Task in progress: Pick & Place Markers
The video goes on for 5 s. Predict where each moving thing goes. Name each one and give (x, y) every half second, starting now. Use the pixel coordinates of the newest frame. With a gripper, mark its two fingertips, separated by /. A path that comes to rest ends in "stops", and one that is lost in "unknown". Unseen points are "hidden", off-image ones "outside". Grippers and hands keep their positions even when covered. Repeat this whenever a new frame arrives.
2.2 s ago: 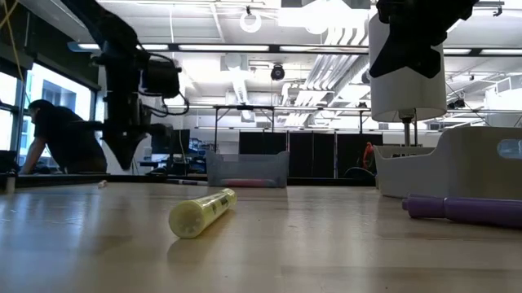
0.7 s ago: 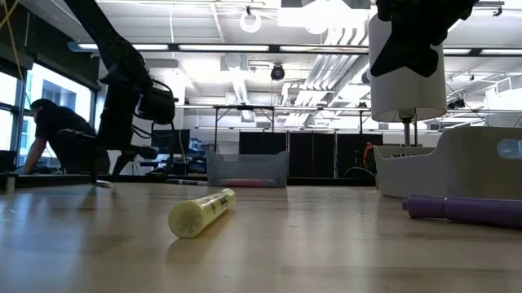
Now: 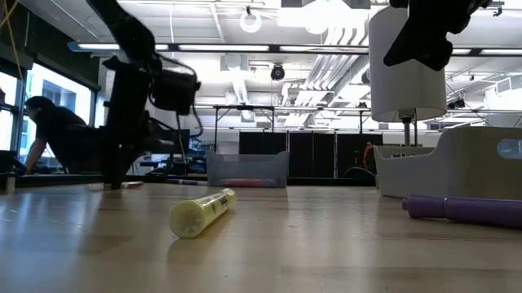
white marker with red cap: (116, 186) (202, 145) (315, 47) (359, 67) hidden hidden hidden hidden hidden hidden hidden
thick purple marker: (468, 210) (468, 210) (468, 210) (468, 210) (468, 210) (468, 210) (468, 210) (468, 210) (467, 210) (448, 185) (420, 147)
robot's left gripper: (105, 194)/(107, 194) (201, 149)/(202, 148) (318, 46)/(319, 45) (399, 75)/(399, 74) (360, 89)/(360, 89) (279, 109)/(279, 109) (170, 108)/(170, 108) (139, 91)/(139, 91) (134, 98)/(134, 98) (134, 98)/(134, 98) (160, 82)/(160, 69)
robot's right gripper: (385, 63)/(385, 63) (427, 71)/(427, 71) (437, 18)/(437, 18) (442, 4)/(442, 4) (454, 15)/(454, 15) (436, 25)/(436, 25) (365, 39)/(365, 39) (352, 78)/(352, 78) (410, 169)/(418, 167) (419, 224)/(424, 220) (296, 60)/(301, 66)

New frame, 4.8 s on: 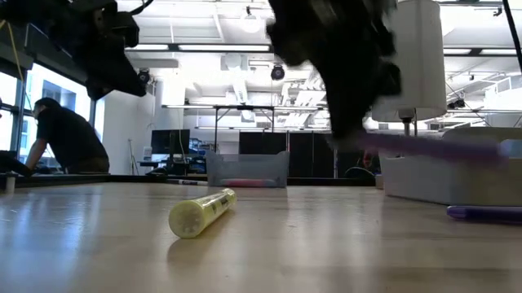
robot's left gripper: (144, 92)/(144, 89) (207, 23)/outside outside outside (209, 34)/(211, 27) outside outside outside (93, 36)/(90, 23) (143, 32)/(143, 31) (161, 14)/(161, 13)
robot's right gripper: (342, 144)/(345, 146) outside outside outside outside outside/(320, 3) outside outside outside/(345, 10) (404, 30)/(404, 30) outside

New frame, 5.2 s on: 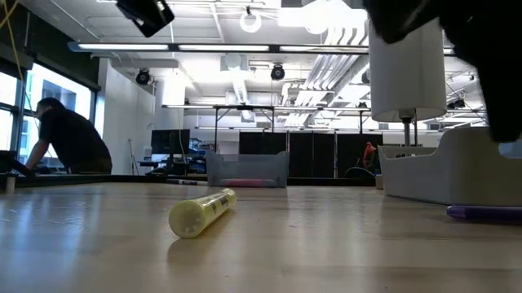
slim violet pen: (488, 214) (489, 201) (490, 188) (397, 51) hidden hidden hidden hidden hidden hidden hidden
robot's left gripper: (162, 23)/(162, 22) (164, 19)/(164, 19) (180, 22)/(179, 21) (221, 52)/(214, 34) outside outside outside outside (275, 61)/(277, 57) (239, 133)/(240, 132) (229, 146)/(231, 145)
robot's right gripper: (503, 138)/(502, 137) outside outside (363, 51)/(365, 53) outside outside outside outside outside (340, 55)/(349, 58) (355, 89)/(366, 91)

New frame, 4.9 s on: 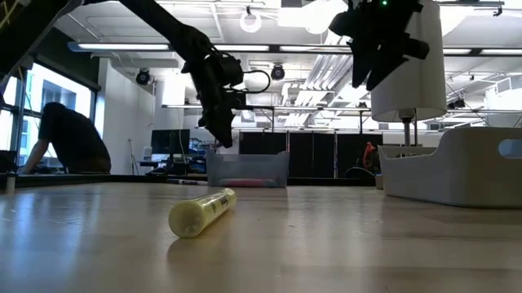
white marker with dark purple cap: (188, 182) (188, 182) (188, 182) (186, 182) (179, 182) (124, 185) (55, 188) (7, 194) hidden hidden hidden
robot's left gripper: (229, 145)/(231, 145) (223, 145)/(227, 144) (194, 157)/(195, 157) (195, 175)/(195, 175) (180, 184)/(181, 184) (174, 168)/(174, 168) (163, 108)/(163, 108) (55, 108)/(55, 108) outside outside outside
robot's right gripper: (355, 89)/(366, 90) (353, 90)/(365, 91) (351, 89)/(362, 91) (346, 90)/(357, 92) (344, 90)/(355, 92) (344, 90)/(354, 92) (343, 91)/(352, 94) (335, 82)/(340, 88) (339, 69)/(342, 76) (340, 67)/(343, 75) (338, 71)/(341, 77)

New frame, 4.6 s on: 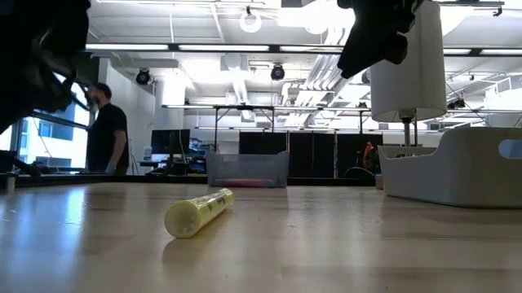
white marker with dark purple cap: hidden hidden hidden hidden hidden hidden (31, 193) (54, 193) (81, 193) (108, 196) (137, 199)
robot's left gripper: outside outside outside outside outside (6, 134)/(24, 136) (6, 176)/(37, 178) (18, 198)/(49, 198) (79, 171)/(103, 168) (94, 198)/(118, 194) (159, 157)/(175, 151)

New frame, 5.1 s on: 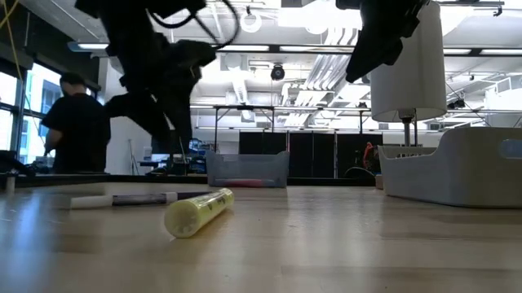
white marker with dark purple cap: (140, 199) (199, 222) (258, 246) hidden hidden (273, 265) (105, 243) (37, 222) hidden hidden (1, 205)
yellow highlighter: (200, 212) (277, 224) (354, 237) hidden hidden (507, 256) (460, 232) (395, 215) (343, 206) (305, 200) (274, 195)
robot's left gripper: (171, 150)/(186, 142) (178, 190)/(185, 194) (172, 208)/(182, 213) (159, 175)/(160, 177) (141, 125)/(141, 124) (147, 86)/(147, 85) (159, 81)/(159, 78) (133, 139)/(139, 113) (138, 134)/(153, 123) (199, 134)/(216, 125) (258, 145)/(270, 140)
robot's right gripper: (349, 73)/(348, 80) (349, 68)/(349, 76) (356, 61)/(356, 71) (470, 82)/(470, 84) outside outside outside outside outside outside outside

